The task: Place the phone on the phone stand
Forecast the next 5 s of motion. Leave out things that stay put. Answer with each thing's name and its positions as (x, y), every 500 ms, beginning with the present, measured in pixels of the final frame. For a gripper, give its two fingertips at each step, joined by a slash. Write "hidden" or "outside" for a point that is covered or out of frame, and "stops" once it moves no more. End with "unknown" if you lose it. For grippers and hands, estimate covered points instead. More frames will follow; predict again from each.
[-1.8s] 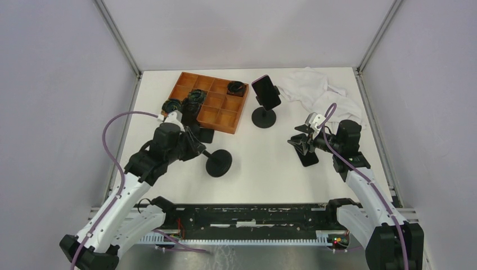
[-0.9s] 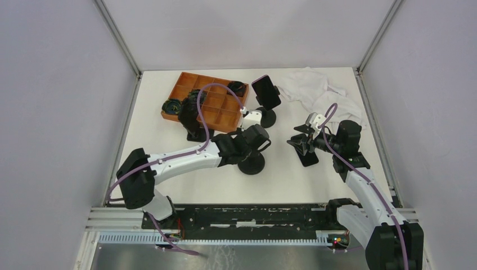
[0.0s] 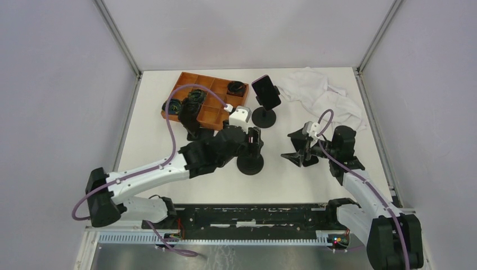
black phone stand with round base: (250, 153) (250, 153) (250, 153) (250, 153) (250, 153) (249, 155) (250, 157) (254, 157) (259, 157) (263, 157) (265, 156)
robot's left gripper: (244, 137)/(262, 143) (219, 129)/(236, 131) (232, 125)/(245, 126) (236, 128)/(245, 128) (242, 127)/(242, 127) (243, 129)/(243, 129) (244, 133)/(244, 133) (243, 132)/(243, 132) (250, 134)/(250, 134) (256, 132)/(256, 132) (252, 128)/(252, 128)
robot's right gripper: (281, 154)/(287, 136) (269, 162)/(270, 153) (261, 163)/(262, 160) (257, 162)/(259, 160) (254, 159)/(257, 157) (251, 153)/(254, 151) (253, 154)/(256, 152) (264, 160)/(271, 145) (262, 169)/(266, 147) (259, 162)/(259, 159) (259, 155)/(259, 152)

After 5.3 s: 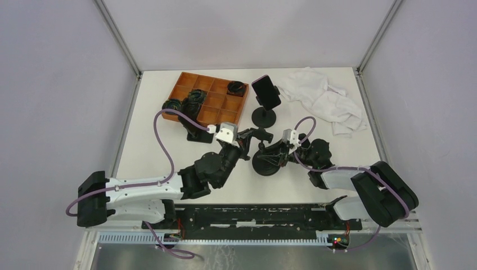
black phone stand with round base: (265, 154) (268, 155) (266, 152) (256, 149) (252, 150) (251, 150) (246, 146) (241, 140) stops
robot's left gripper: (253, 130)/(253, 130) (256, 132)/(256, 132) (251, 125)/(251, 125) (242, 124)/(242, 124) (240, 127)/(240, 127) (239, 125)/(241, 125) (238, 127)/(243, 127) (235, 127)/(242, 127) (228, 124)/(238, 127) (236, 132)/(248, 137) (243, 132)/(249, 134)
robot's right gripper: (258, 153)/(259, 150) (261, 156)/(264, 147) (269, 149)/(275, 131) (278, 149)/(284, 131) stops

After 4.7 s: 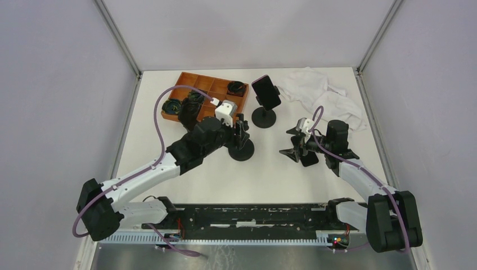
robot's left gripper: (238, 131)/(249, 135) (246, 131)/(251, 133) (249, 129)/(255, 129) (248, 126)/(261, 127) (226, 101)/(248, 108) (199, 110)/(223, 119) stops
robot's right gripper: (280, 150)/(286, 132) (280, 150)/(286, 132) (280, 150)/(286, 131) (282, 149)/(289, 131) (288, 146)/(297, 127) (296, 144)/(308, 129) (300, 145)/(313, 132) (297, 146)/(311, 135) (297, 148)/(311, 137) stops

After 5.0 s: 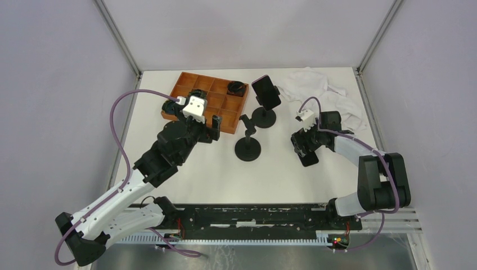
black smartphone: (304, 150) (304, 150) (304, 150) (304, 150) (304, 150) (304, 150) (303, 150) (303, 150) (300, 152) (297, 154) (293, 155)
robot's left gripper: (197, 109)/(221, 117) (197, 109)/(220, 116) (197, 109)/(220, 116) (197, 109)/(220, 116) (196, 108)/(220, 116) (196, 108)/(220, 116) (196, 109)/(220, 116) (197, 109)/(220, 117) (217, 119)/(235, 126) (260, 159)/(276, 168) (269, 170)/(285, 173)
robot's right gripper: (295, 150)/(309, 139) (294, 151)/(308, 140) (295, 149)/(310, 137) (296, 149)/(311, 138) (295, 152)/(310, 141) (294, 152)/(308, 141) (294, 150)/(305, 140) (293, 150)/(304, 140) (292, 152)/(303, 143) (290, 152)/(300, 144) (286, 153)/(295, 146)

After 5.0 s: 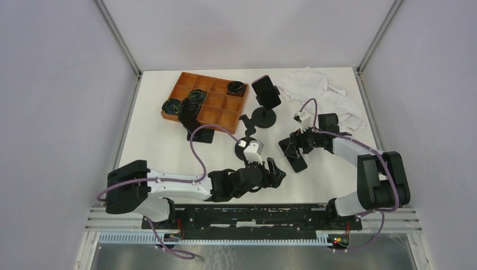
black smartphone: (293, 155) (289, 157) (285, 159) (281, 161) (280, 163) (275, 172) (265, 177) (261, 181) (262, 181) (239, 147) (213, 126)
robot's left gripper: (269, 171)/(285, 173) (272, 175)/(287, 173) (278, 170)/(287, 166) (285, 165)/(285, 164) (283, 169)/(283, 169) (276, 178)/(276, 178) (262, 182)/(263, 183) (257, 186)/(257, 186) (259, 185)/(259, 186) (238, 143)/(239, 144) (213, 133)/(213, 133)
robot's right gripper: (285, 153)/(294, 146) (282, 154)/(290, 148) (278, 156)/(285, 150) (276, 157)/(282, 150) (277, 159)/(282, 146) (285, 161)/(287, 142) (287, 167)/(286, 145) (288, 173)/(285, 150) (284, 179)/(279, 156) (281, 165)/(280, 143) (250, 123)/(256, 105)

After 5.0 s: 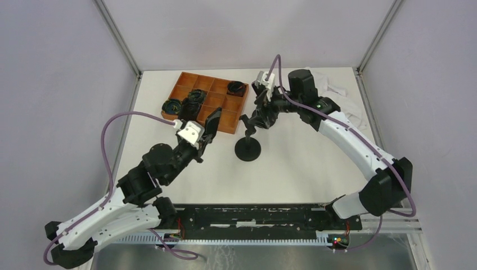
black smartphone: (211, 125) (192, 119) (193, 119) (194, 119) (195, 120) (203, 123) (222, 134) (239, 147) (248, 151) (256, 157) (262, 162)
robot's left gripper: (210, 132)/(211, 133) (194, 126)/(194, 127) (194, 126)/(195, 127) (195, 127)/(196, 127) (196, 127)/(196, 127) (202, 129)/(202, 129) (223, 142)/(223, 143) (236, 154)/(236, 155) (245, 154)/(245, 155) (256, 166)/(256, 166) (259, 168)/(259, 169)
robot's right gripper: (249, 121)/(255, 103) (242, 120)/(248, 105) (246, 118)/(247, 116) (245, 121)/(245, 120) (241, 124)/(241, 115) (245, 125)/(245, 103) (264, 156)/(259, 132) (278, 164)/(276, 139) (277, 163)/(275, 139) (273, 168)/(269, 145) (268, 171)/(263, 154)

